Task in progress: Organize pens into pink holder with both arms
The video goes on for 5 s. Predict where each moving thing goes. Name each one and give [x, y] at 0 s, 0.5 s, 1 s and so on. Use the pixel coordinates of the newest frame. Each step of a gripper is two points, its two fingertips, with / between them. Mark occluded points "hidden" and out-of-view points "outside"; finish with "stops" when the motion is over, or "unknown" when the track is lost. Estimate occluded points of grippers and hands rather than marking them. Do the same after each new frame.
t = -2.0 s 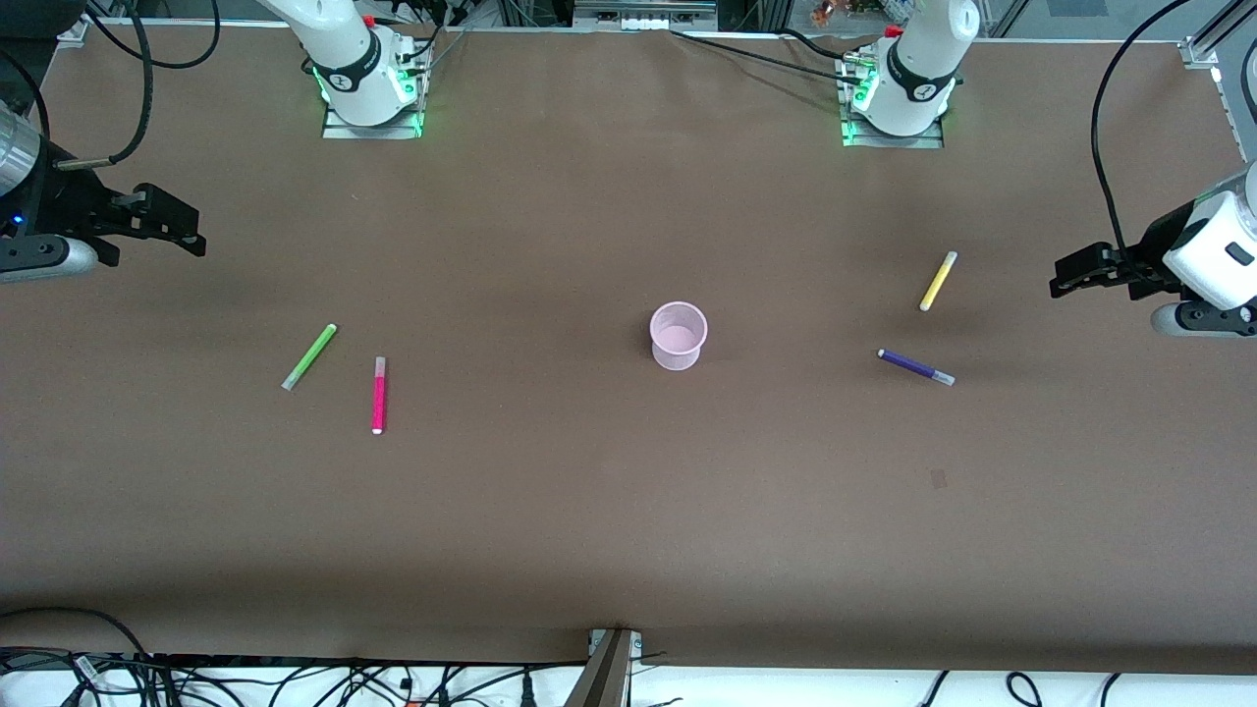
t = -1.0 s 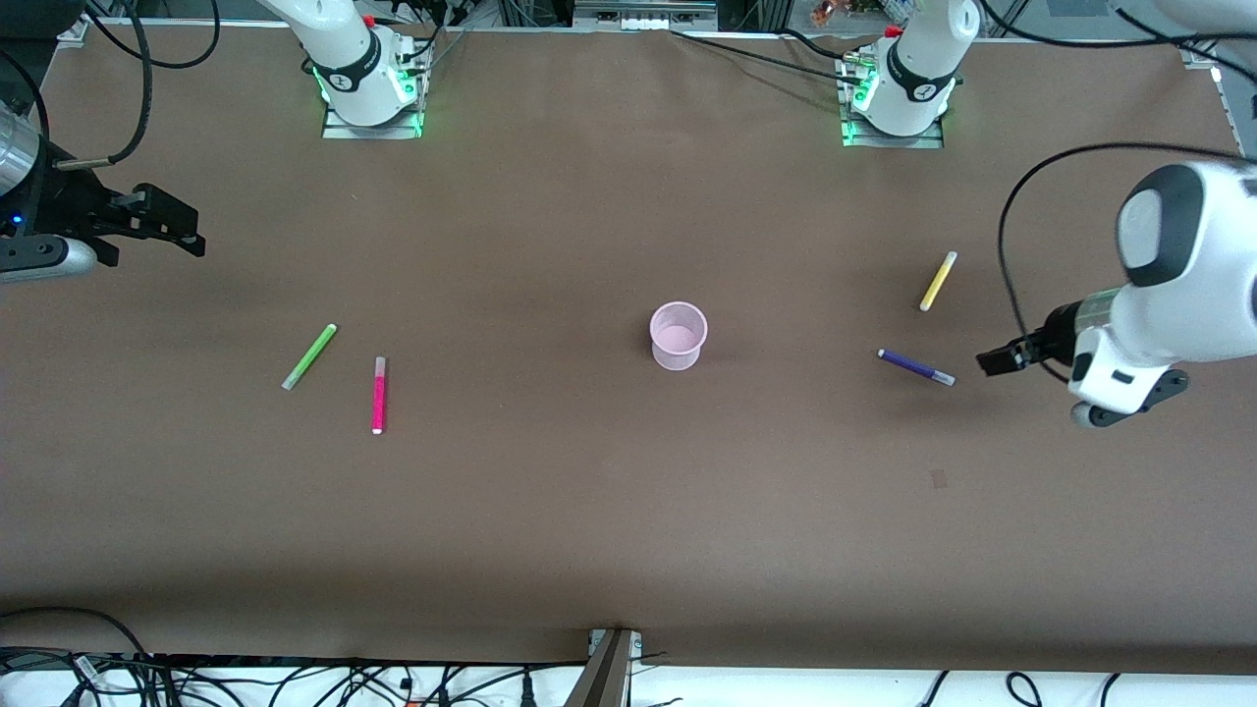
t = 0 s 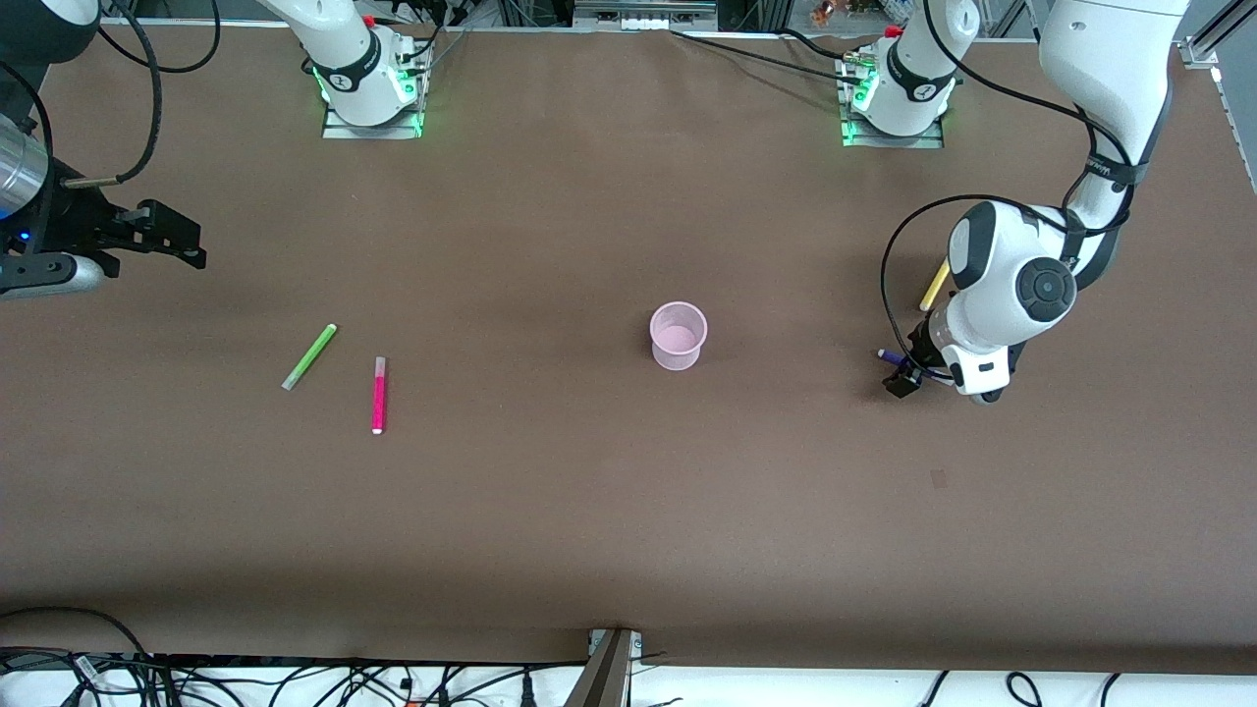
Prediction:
purple pen: [915, 367] [915, 367] [915, 367] [916, 370] [897, 370] [802, 335] [709, 297] [667, 290] [665, 296] [663, 303] [663, 311]
robot's left gripper: [885, 384]/[909, 342] [886, 381]/[907, 339] [885, 374]/[902, 342] [891, 365]/[895, 358] [887, 364]/[892, 356] [769, 324]/[775, 315] [687, 287]/[693, 278] [639, 272]/[646, 264] [630, 273]/[637, 265] [631, 284]/[637, 276] [640, 294]/[647, 287]
robot's right gripper: [120, 270]/[200, 262] [168, 303]/[241, 294] [222, 346]/[287, 338] [284, 377]/[341, 371] [332, 402]/[380, 400] [353, 406]/[383, 405] [358, 407]/[384, 405] [367, 407]/[383, 406] [370, 407]/[379, 407] stops

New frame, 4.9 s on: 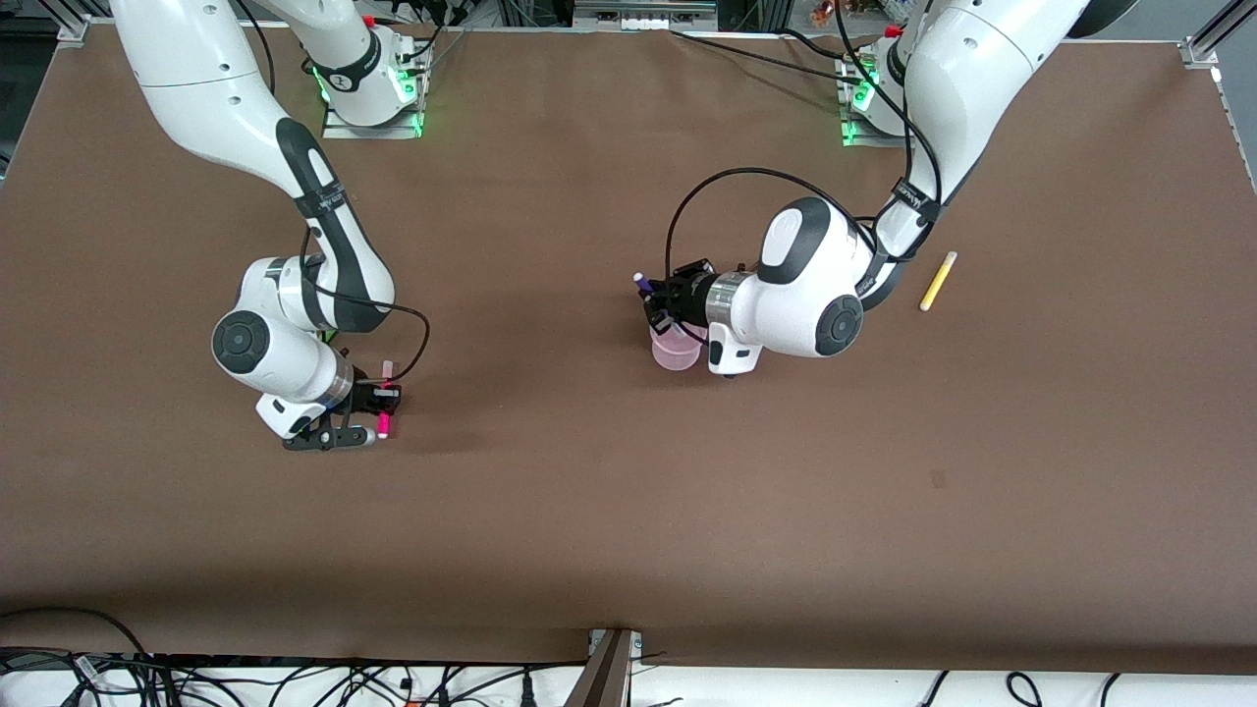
pink pen: [385, 399] [364, 388] [344, 372] [441, 337] [570, 353] [668, 338] [689, 325] [683, 332] stops
robot's left gripper: [639, 293]/[646, 286] [637, 305]/[658, 282] [689, 322]/[732, 285] [844, 341]/[902, 311] [983, 352]/[1050, 337] [1010, 354]/[1079, 343] [1019, 351]/[1092, 346] [1023, 334]/[1097, 331] [1033, 307]/[1110, 308] stops
robot's right gripper: [377, 411]/[387, 410] [369, 419]/[379, 418] [337, 386]/[348, 384] [432, 347]/[443, 342] [581, 366]/[593, 360] [673, 351]/[685, 345] [691, 341]/[701, 335] [682, 349]/[692, 343] [694, 345]/[703, 340] stops

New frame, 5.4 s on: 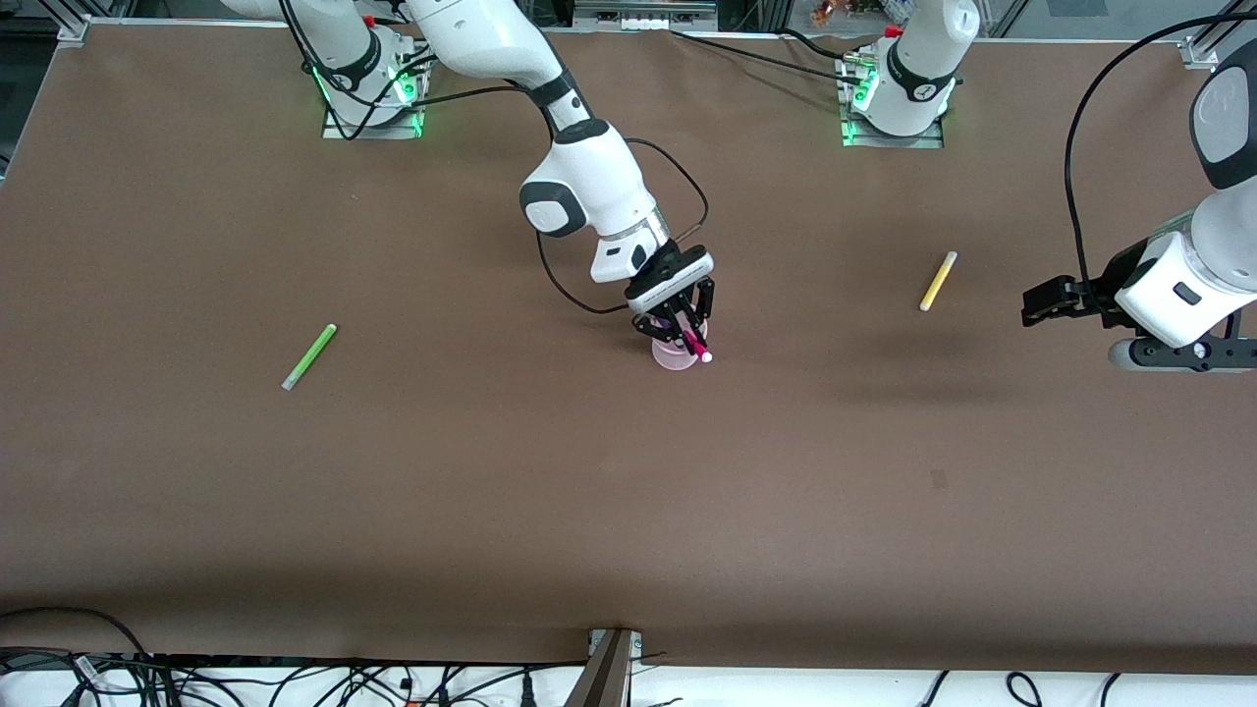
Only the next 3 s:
robot's right gripper: [693, 352]/[702, 347] [689, 358]/[698, 352] [682, 359]/[709, 341] [671, 361]/[721, 327] [613, 376]/[676, 353] [509, 348]/[579, 344] [362, 280]/[431, 284]

